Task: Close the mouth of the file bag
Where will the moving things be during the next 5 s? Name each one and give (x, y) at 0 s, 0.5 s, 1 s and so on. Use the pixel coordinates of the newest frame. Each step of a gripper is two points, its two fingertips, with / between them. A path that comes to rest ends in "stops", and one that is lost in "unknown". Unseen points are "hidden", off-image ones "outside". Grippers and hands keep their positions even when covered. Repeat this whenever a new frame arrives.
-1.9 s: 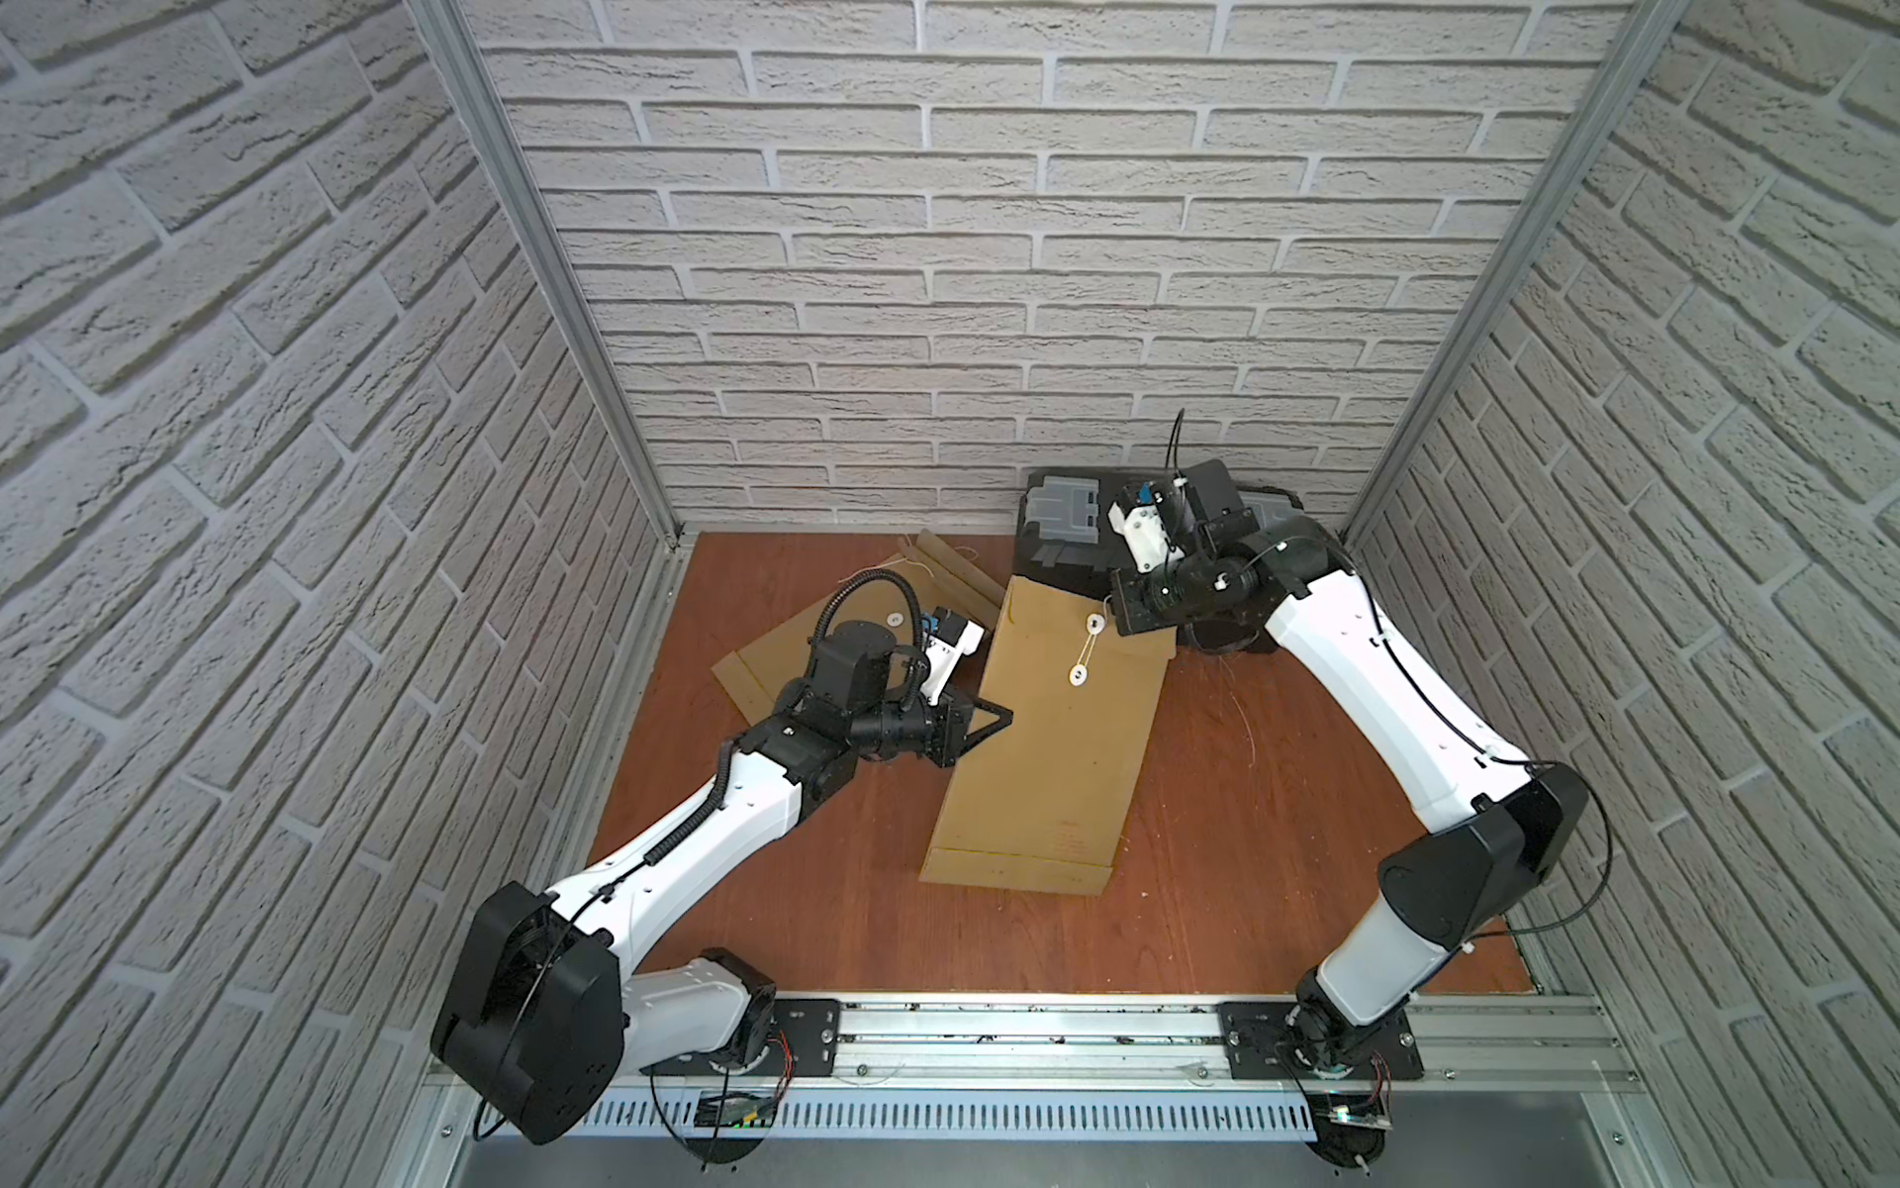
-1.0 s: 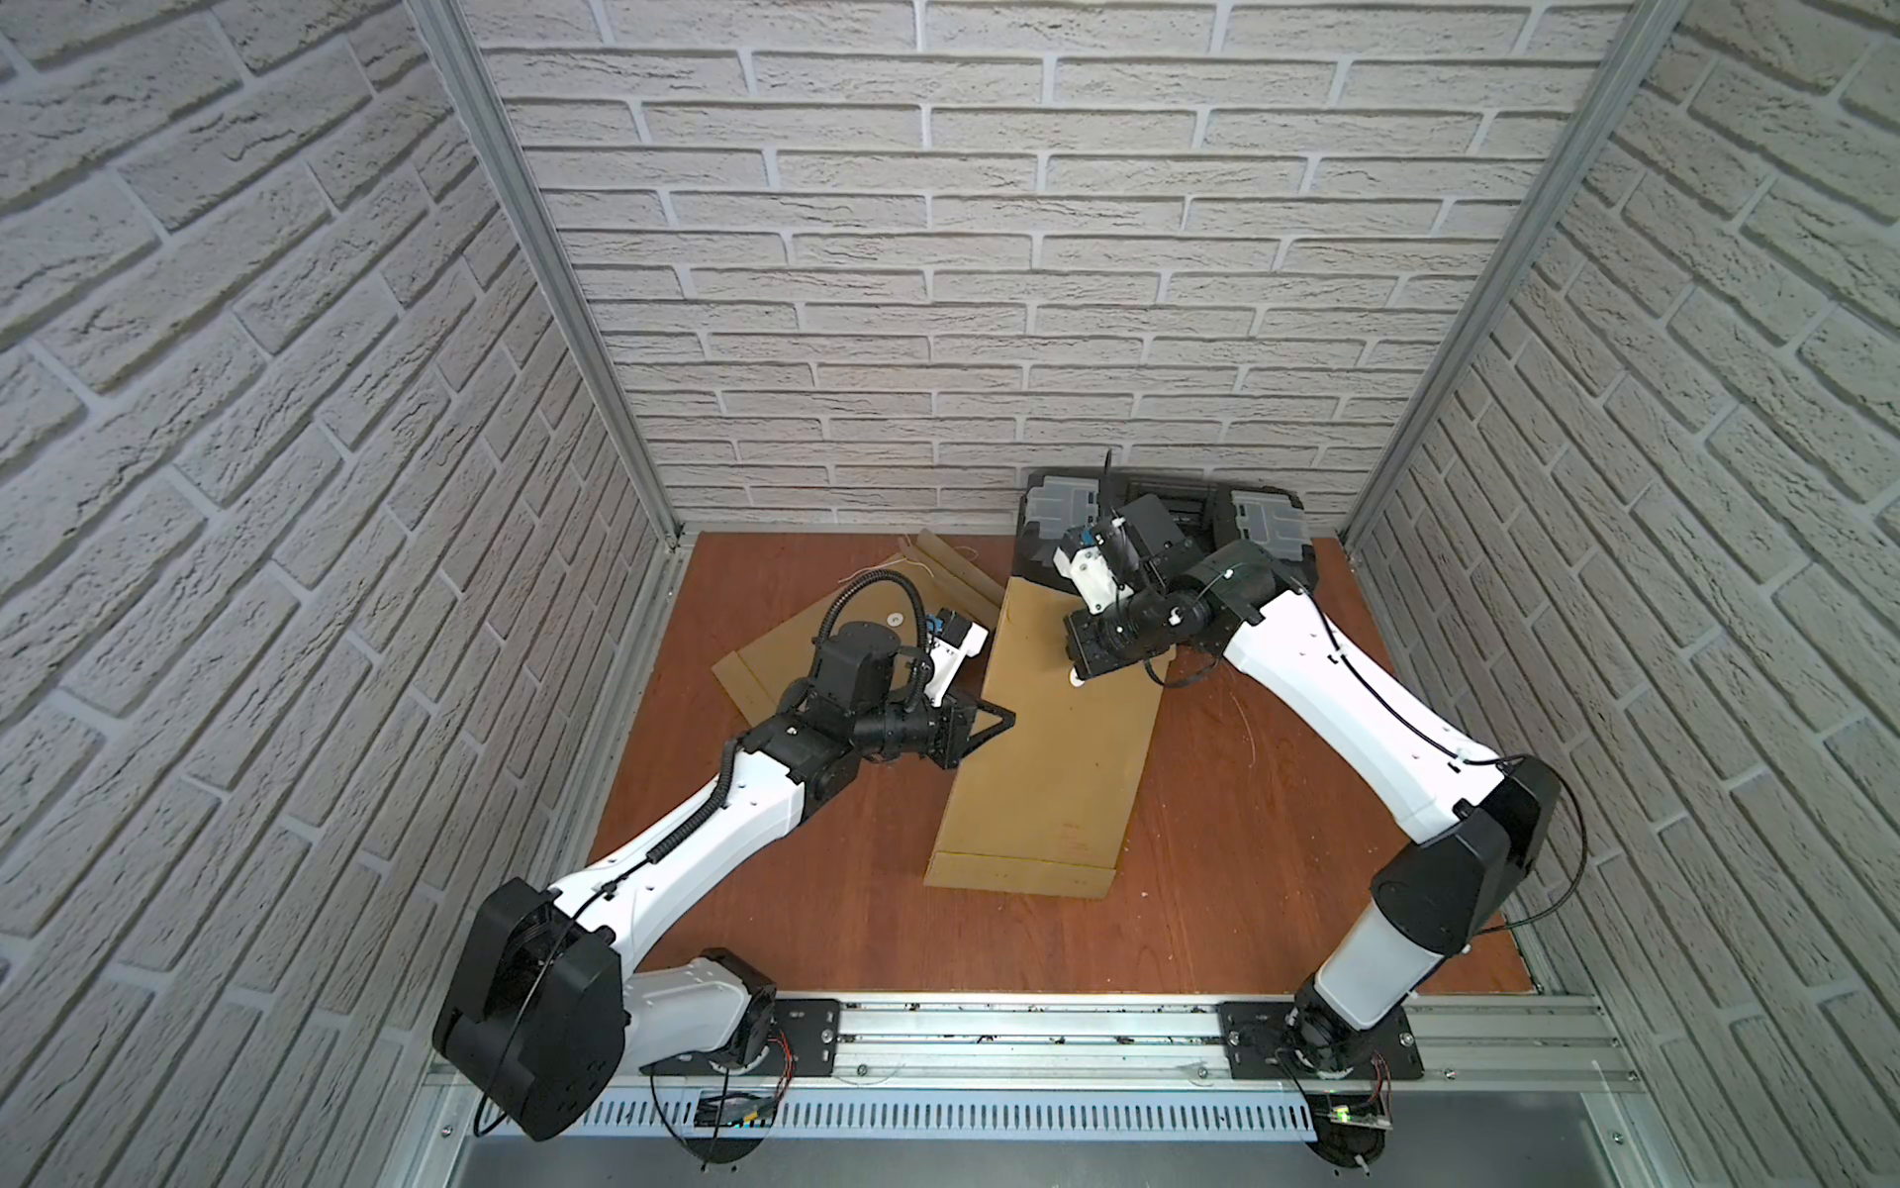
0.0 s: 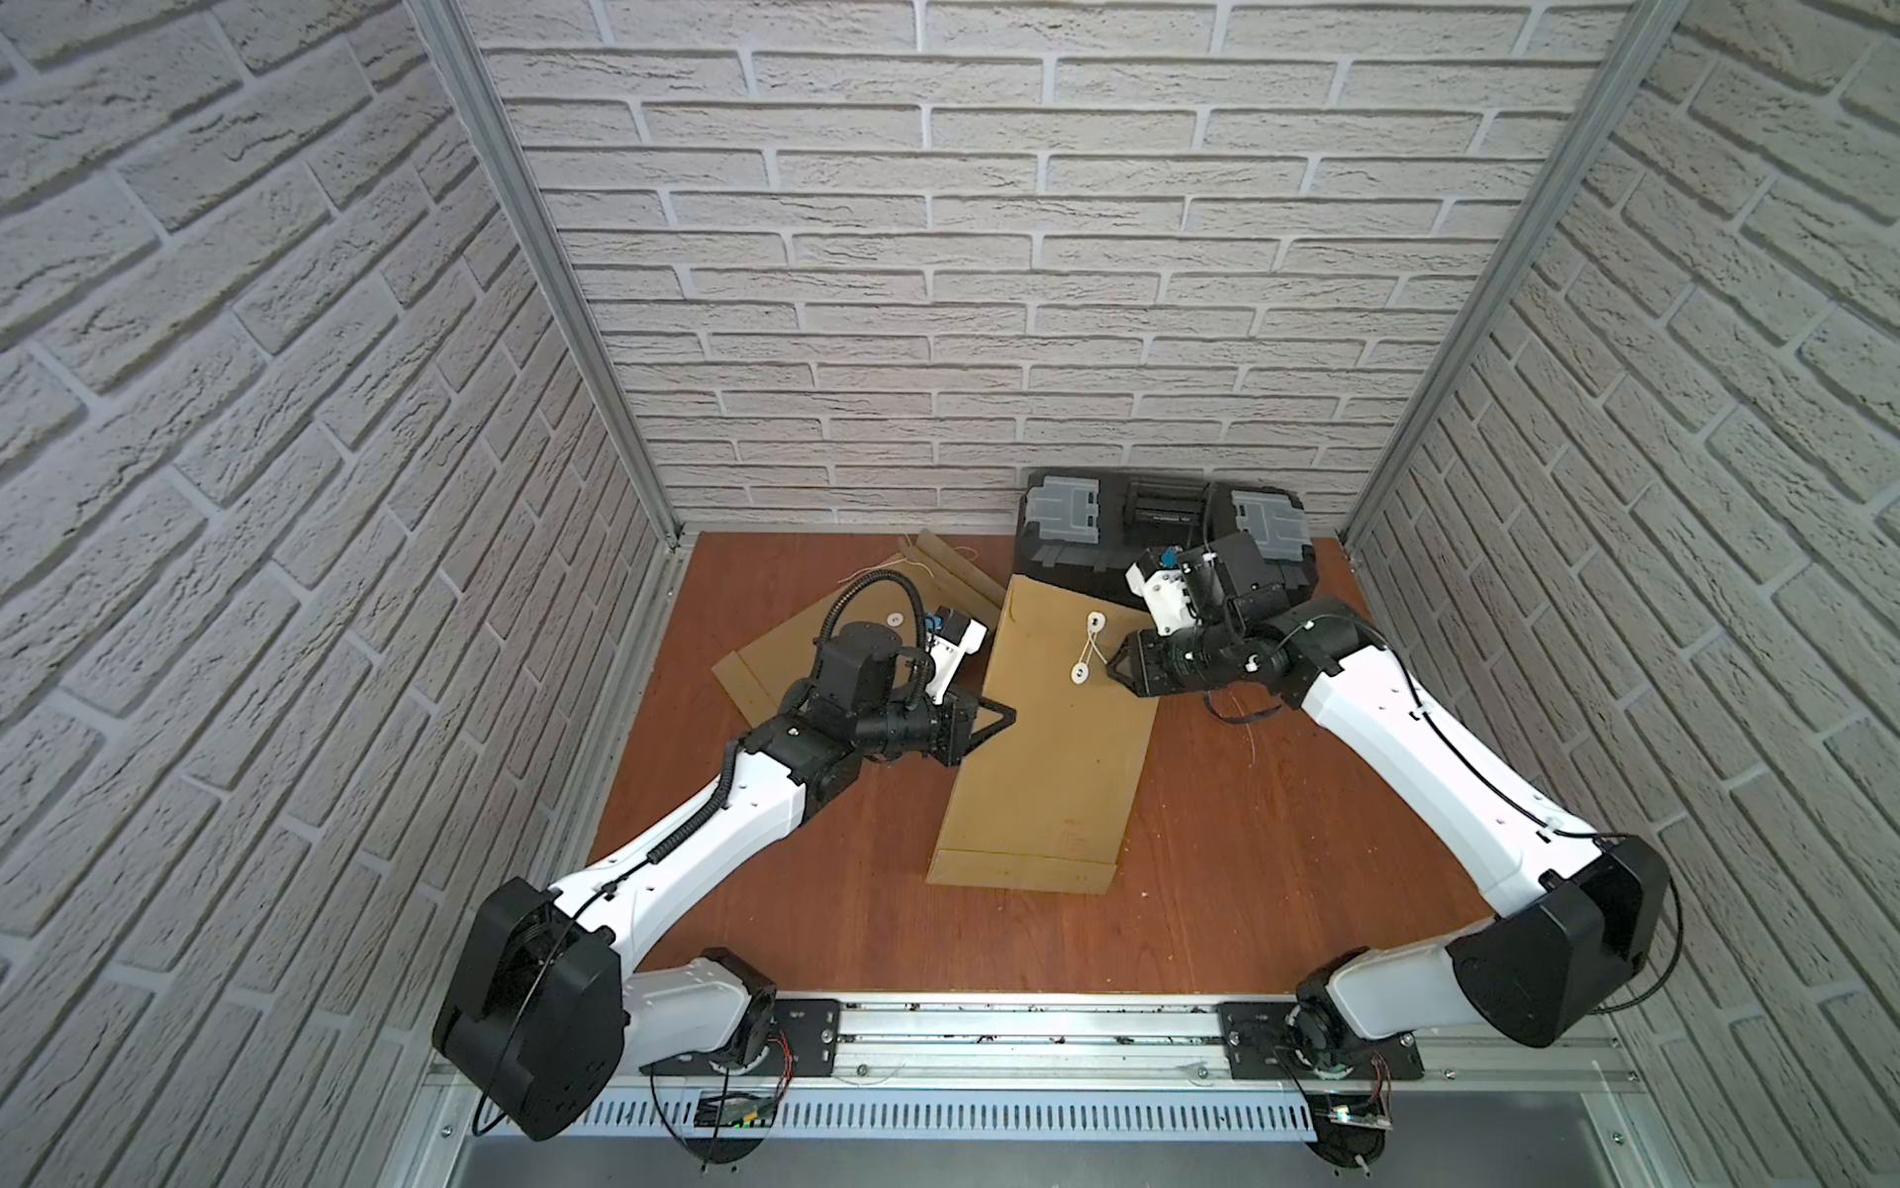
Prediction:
brown paper file bag: (1048, 734) (1136, 750) (1224, 766) (1274, 784) stops
robot's left gripper: (1011, 715)/(1013, 716) (1078, 744)/(1081, 744) (1206, 732)/(1208, 732) (1178, 752)/(1218, 751) (1017, 690)/(1086, 702) (826, 647)/(897, 644) (800, 646)/(848, 630) (811, 647)/(855, 631) stops
robot's right gripper: (1111, 670)/(1133, 667) (1161, 641)/(1201, 641) (1189, 627)/(1231, 630) (1190, 621)/(1232, 624) (1156, 629)/(1188, 640) (976, 666)/(1005, 674) (947, 608)/(981, 597) (954, 627)/(962, 622) (954, 636)/(981, 615) (956, 609)/(988, 586) (968, 632)/(968, 632)

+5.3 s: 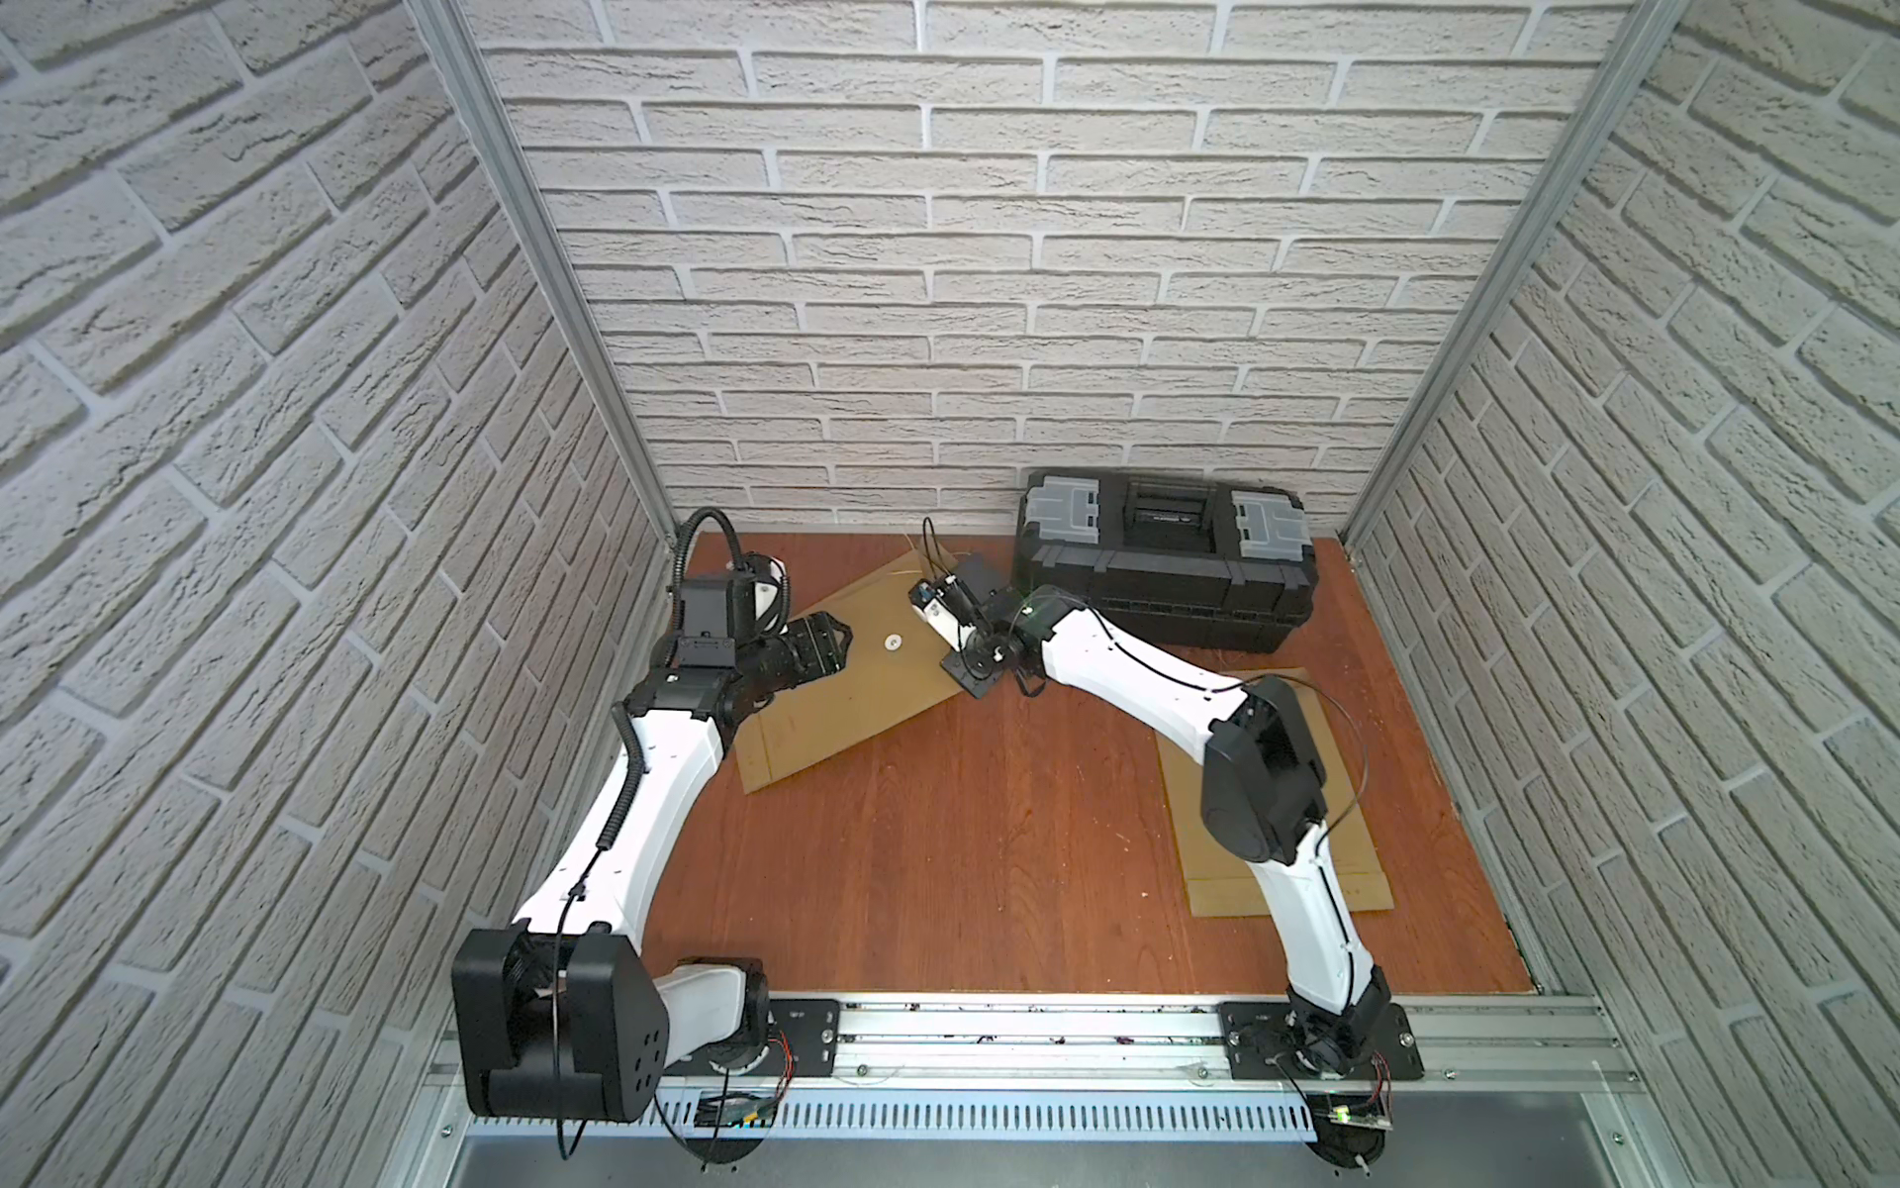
brown paper file bag: (849, 671) (931, 745) (959, 769) (959, 769) (968, 776) (980, 781) (981, 761) (970, 711) (959, 672) (962, 676) (939, 652)
robot's left gripper: (805, 648)/(850, 634) (837, 651)/(882, 640) (861, 687)/(917, 678) (872, 721)/(926, 713) (897, 743)/(933, 727) (935, 736)/(946, 729) (955, 742)/(956, 741) (937, 681)/(940, 682) (941, 668)/(943, 671) (950, 673)/(952, 676) (932, 642)/(934, 645)
robot's right gripper: (972, 654)/(973, 654) (1087, 686)/(1093, 676) (1073, 729)/(1106, 720) (997, 759)/(1027, 767) (1000, 758)/(1029, 765) (1004, 754)/(1032, 762) (999, 757)/(1026, 763) (1081, 615)/(1100, 622) (1063, 581)/(1088, 572) (1067, 602)/(1092, 581) (1061, 620)/(1094, 617)

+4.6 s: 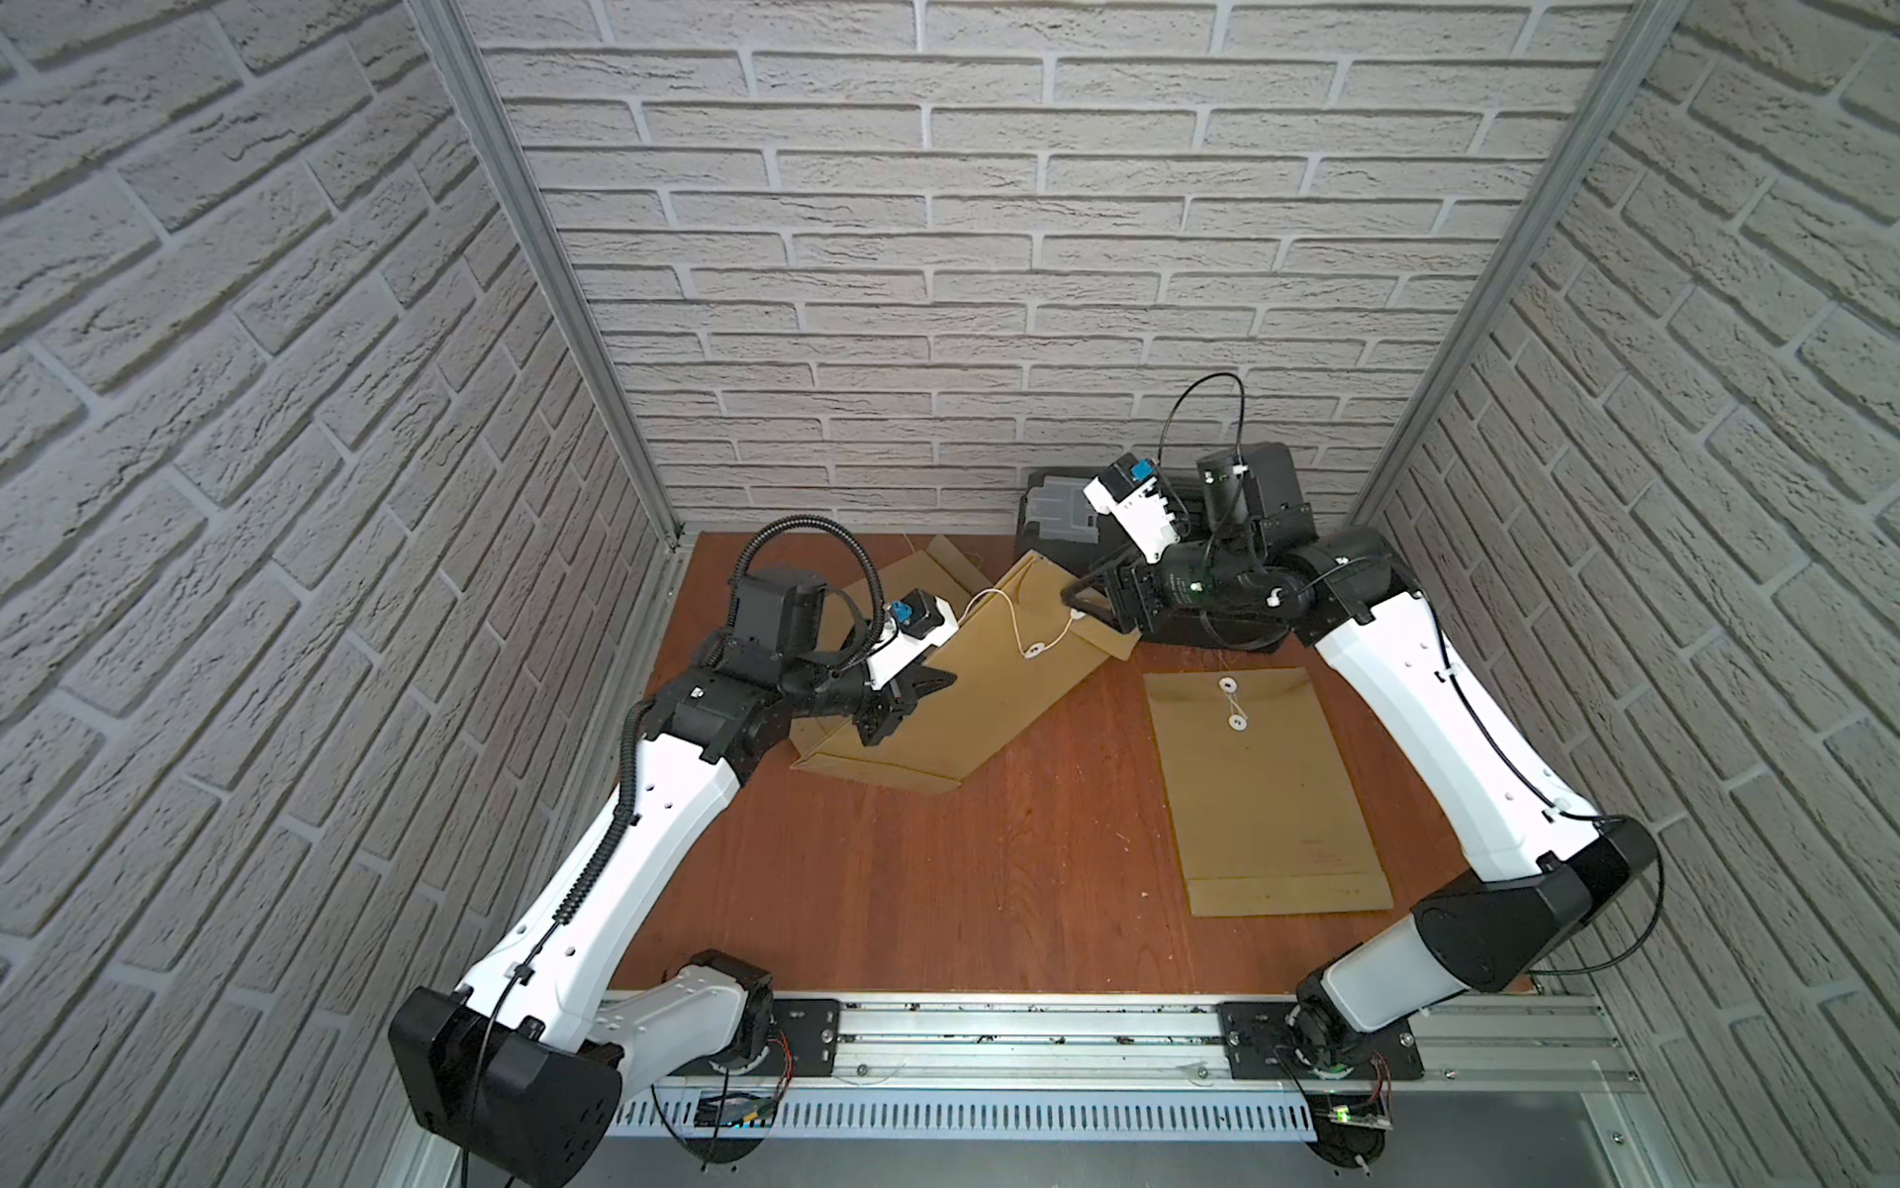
brown paper file bag: (965, 677) (936, 646) (946, 629) (956, 612) (966, 611) (960, 594) (966, 596) (971, 590) (972, 571) (963, 559) (957, 556)
robot's left gripper: (952, 677)/(954, 680) (930, 634)/(932, 637) (932, 621)/(934, 623) (942, 609)/(945, 611) (953, 615)/(956, 617) (940, 590)/(943, 593) (952, 600)/(955, 602) (952, 596)/(955, 598) (946, 566)/(950, 569) (939, 557)/(942, 560) (930, 556)/(934, 558)
robot's right gripper: (1066, 597)/(1092, 575) (1060, 613)/(1091, 618) (1076, 591)/(1108, 612) (1048, 595)/(1075, 617) (1016, 577)/(1028, 603) (1047, 602)/(1068, 625) (1002, 561)/(1020, 582) (992, 583)/(1003, 591) (984, 596)/(998, 598) (997, 608)/(1012, 606) (1010, 605)/(1011, 605)

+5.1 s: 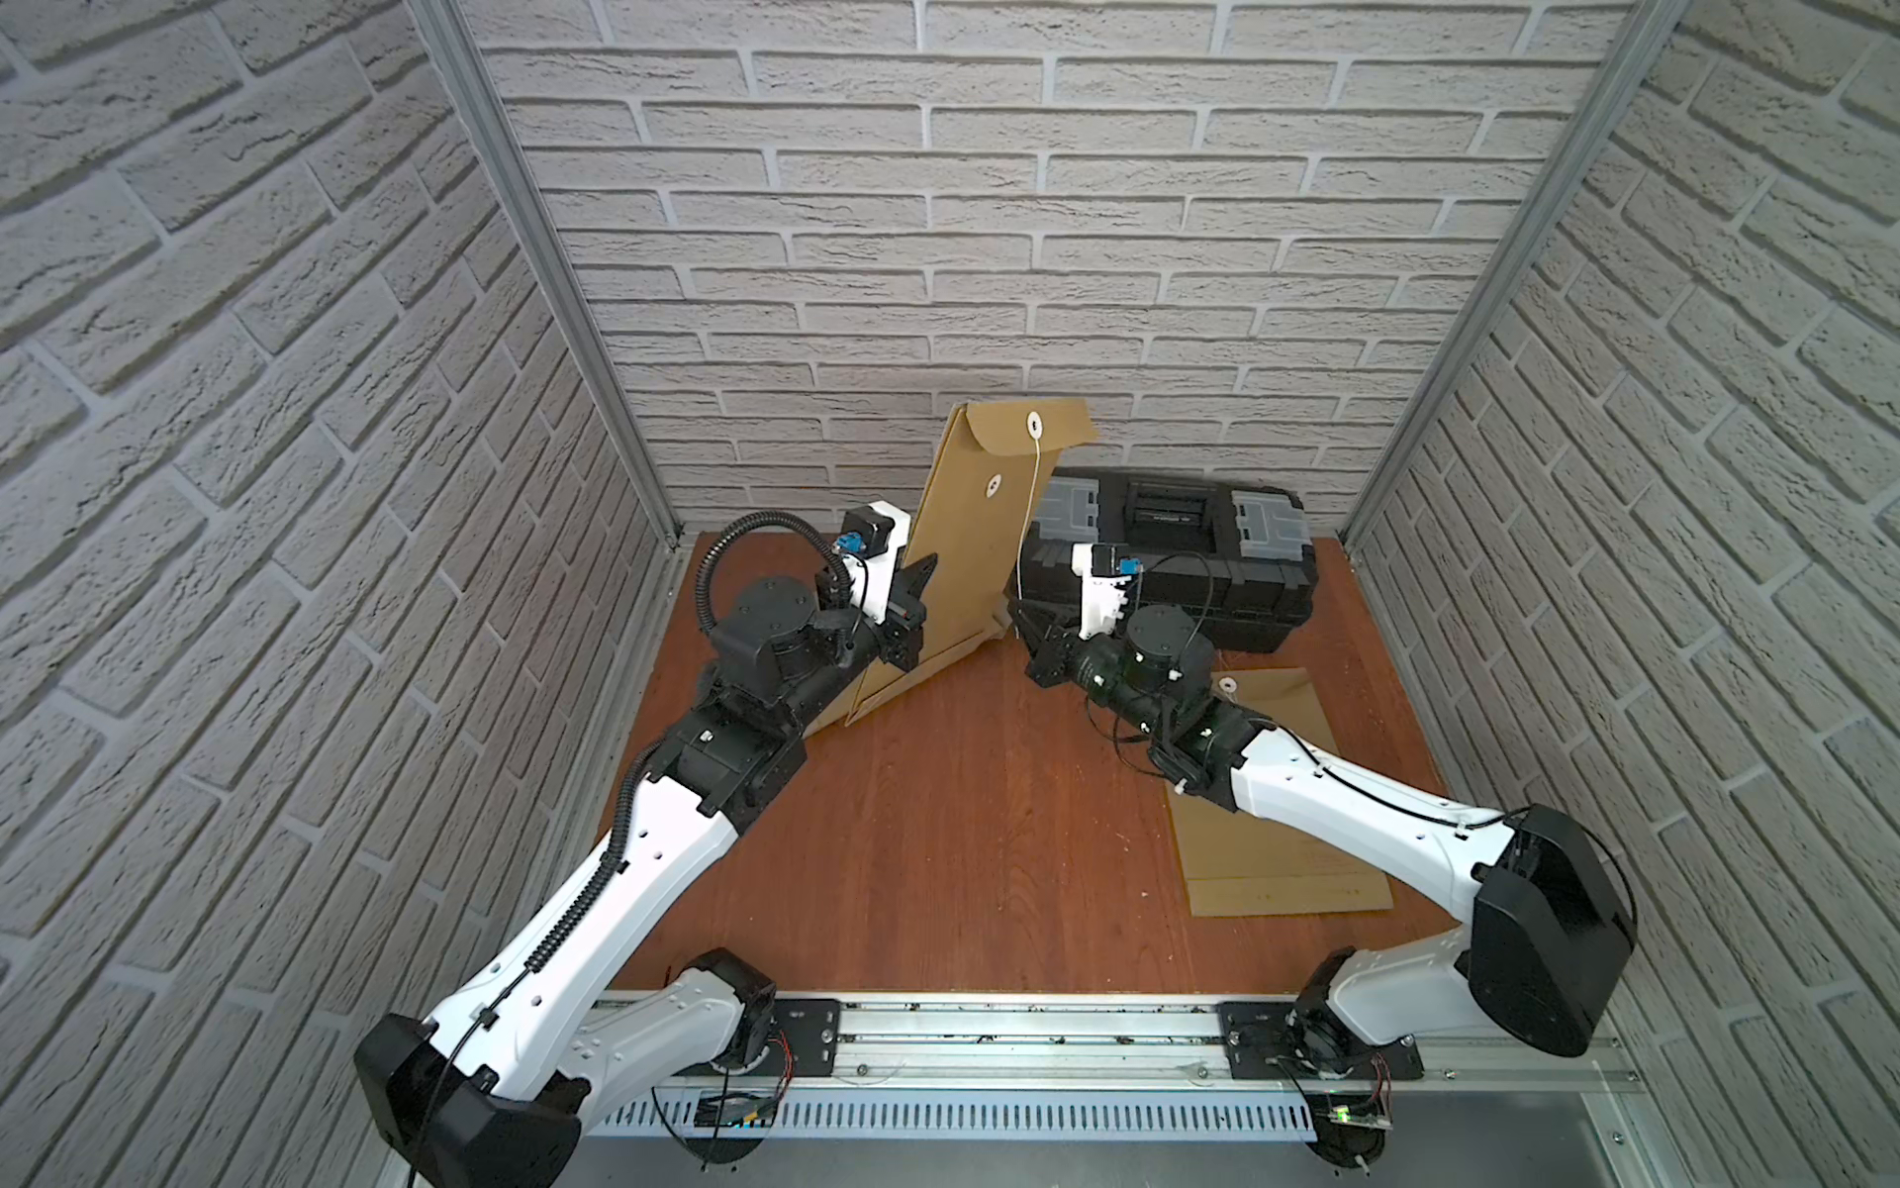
brown paper file bag: (956, 555) (958, 570) (987, 576) (1003, 567) (1005, 559) (992, 550) (996, 554) (1000, 580) (995, 607) (978, 606) (964, 577)
robot's right gripper: (1011, 605)/(1012, 604) (965, 621)/(966, 621) (931, 650)/(931, 649) (954, 639)/(954, 638) (992, 636)/(1005, 628) (1068, 644)/(1100, 628) (1076, 548)/(1094, 544) (1074, 544)/(1074, 544) (1064, 569)/(1063, 569) (1079, 604)/(1091, 608) (1023, 670)/(1046, 660)

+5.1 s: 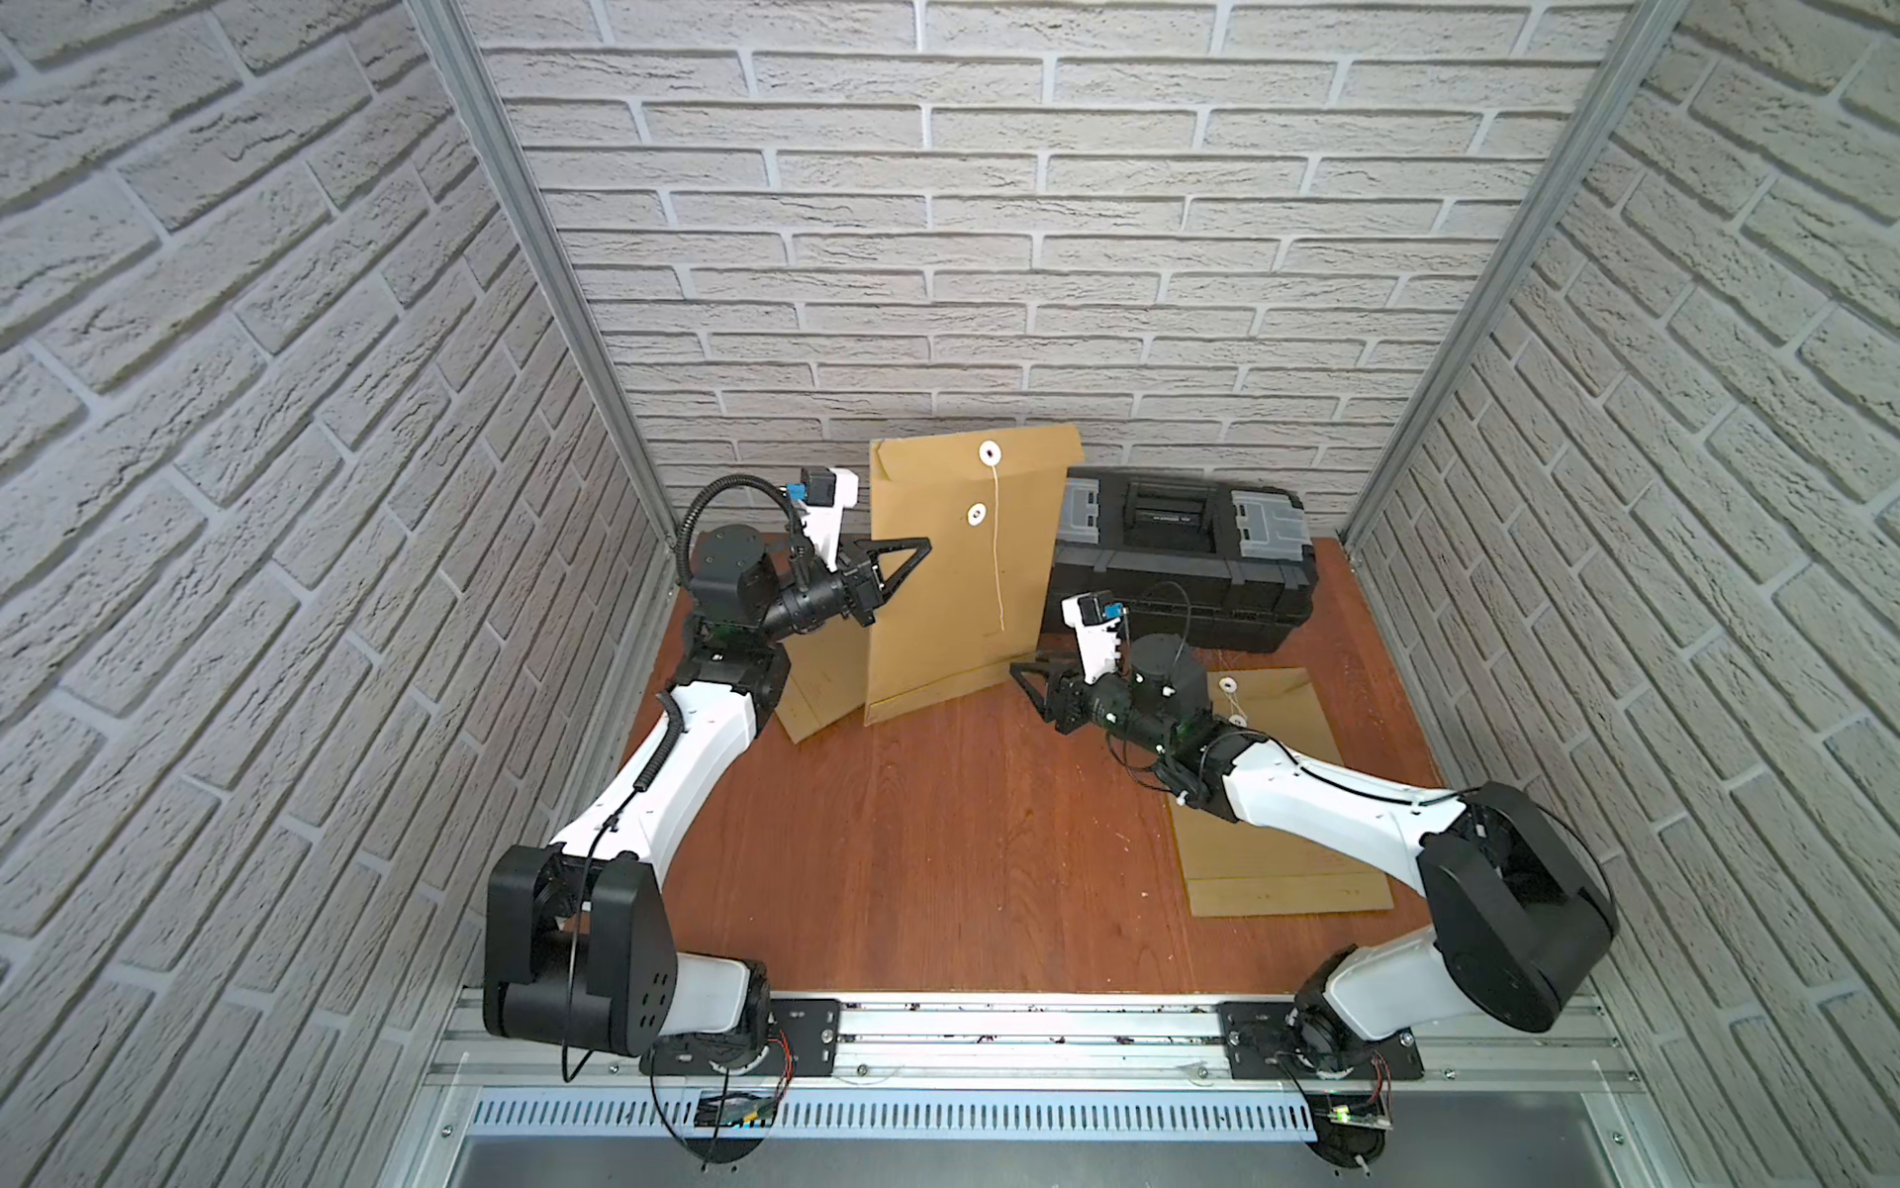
robot's left gripper: (927, 543)/(929, 544) (947, 540)/(949, 541) (949, 544)/(951, 546) (950, 541)/(952, 542) (954, 542)/(955, 544) (953, 538)/(955, 540) (954, 548)/(956, 549) (959, 555)/(960, 557) stops
robot's right gripper: (1014, 667)/(1037, 657) (1007, 615)/(1027, 607) (1008, 611)/(1022, 606) (1004, 609)/(1007, 607) (997, 604)/(1007, 599) (998, 602)/(998, 601) (937, 646)/(938, 646) (925, 644)/(925, 643) (931, 636)/(932, 635) (952, 606)/(953, 605) (996, 609)/(996, 608)

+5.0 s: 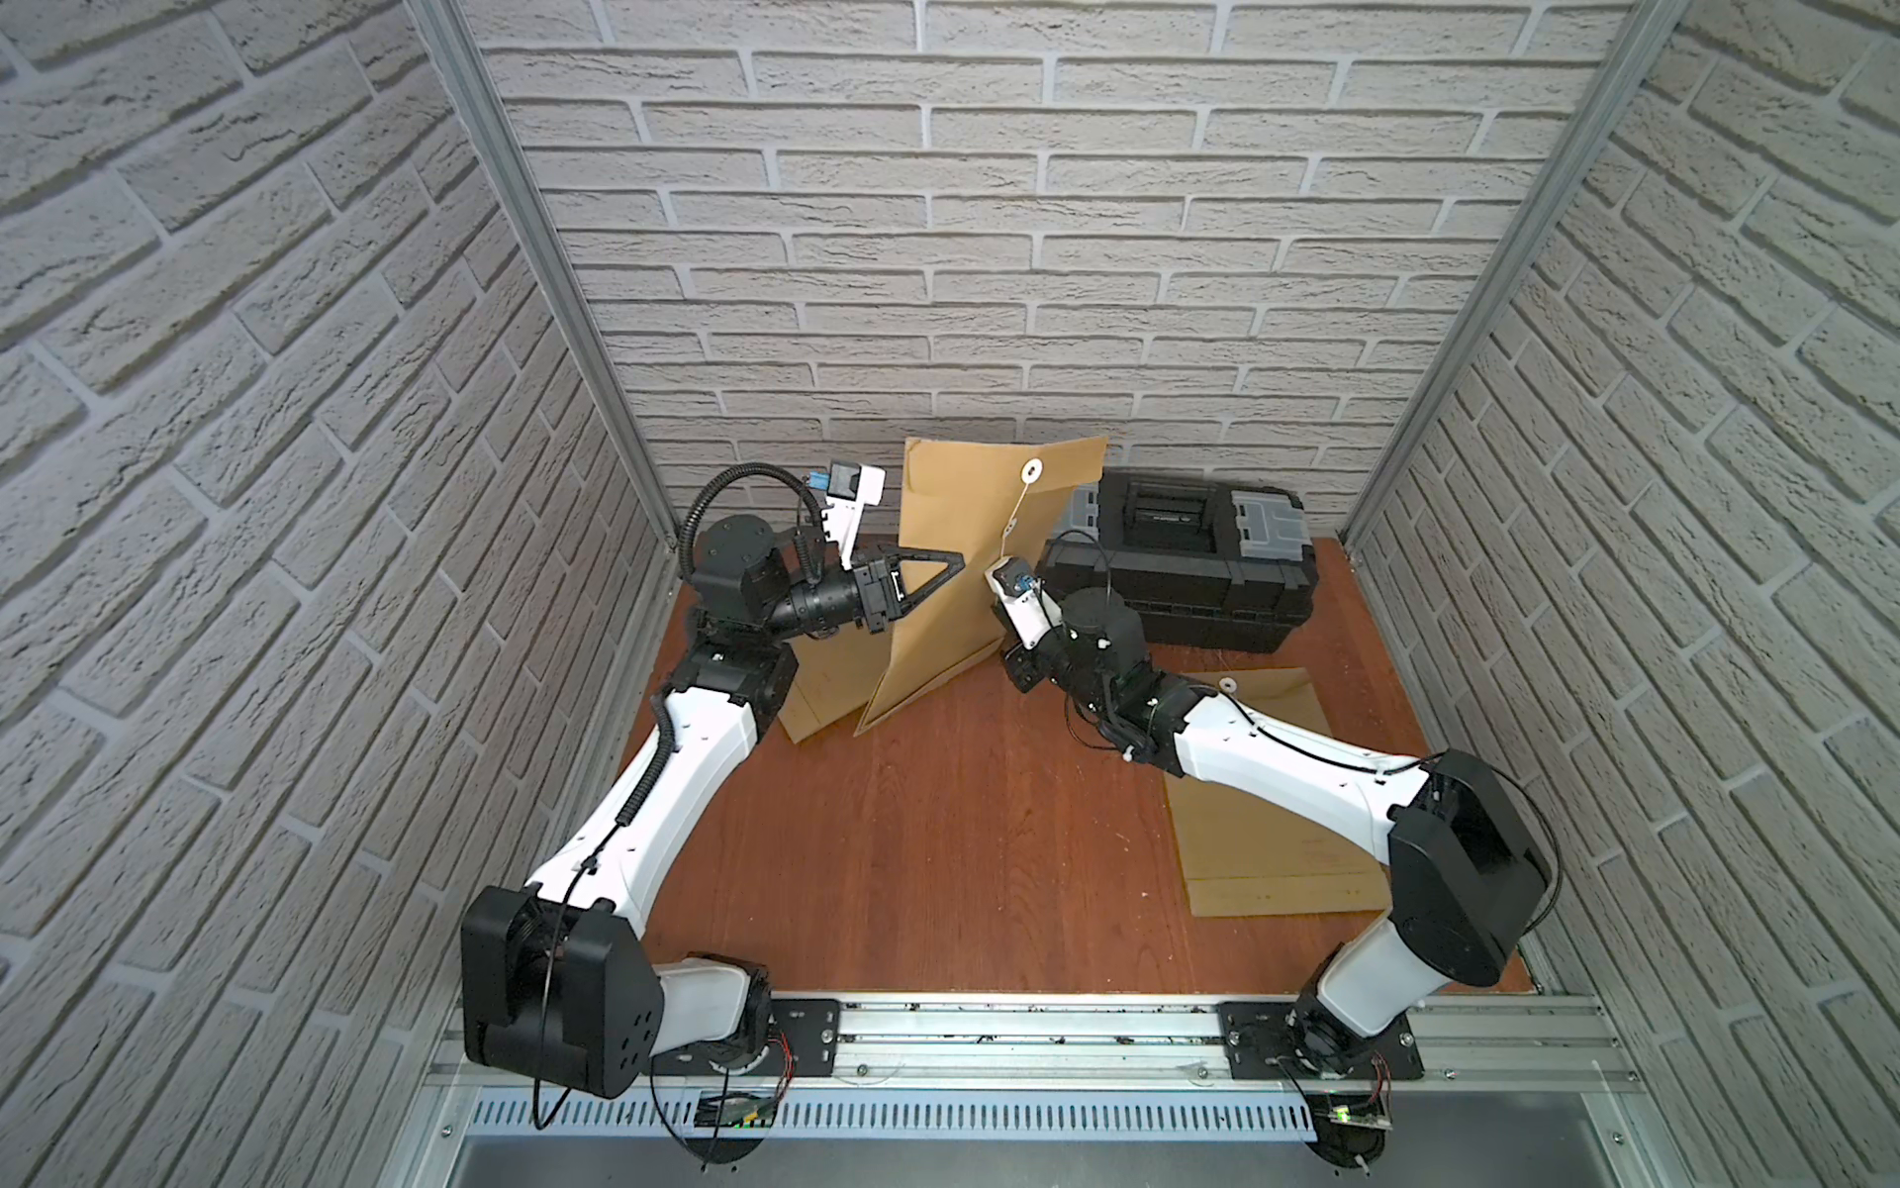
brown paper file bag: (968, 579) (971, 588) (976, 607) (982, 626) (988, 647) (994, 674) (990, 682) (977, 675) stops
robot's left gripper: (962, 561)/(963, 562) (951, 559)/(952, 559) (942, 563)/(943, 563) (944, 592)/(945, 592) (962, 610)/(963, 611) (977, 641)/(978, 641) (980, 646)/(981, 646) (973, 639)/(975, 640) stops
robot's right gripper: (996, 609)/(996, 608) (1034, 608)/(1035, 608) (1081, 584)/(1081, 583) (1109, 553)/(1109, 553) (1103, 500)/(1104, 500) (1079, 524)/(1080, 524) (1048, 536)/(1049, 536) (1036, 544)/(1036, 543) (1049, 565)/(1050, 564) (1006, 563)/(1007, 563) (1015, 563)/(1015, 562)

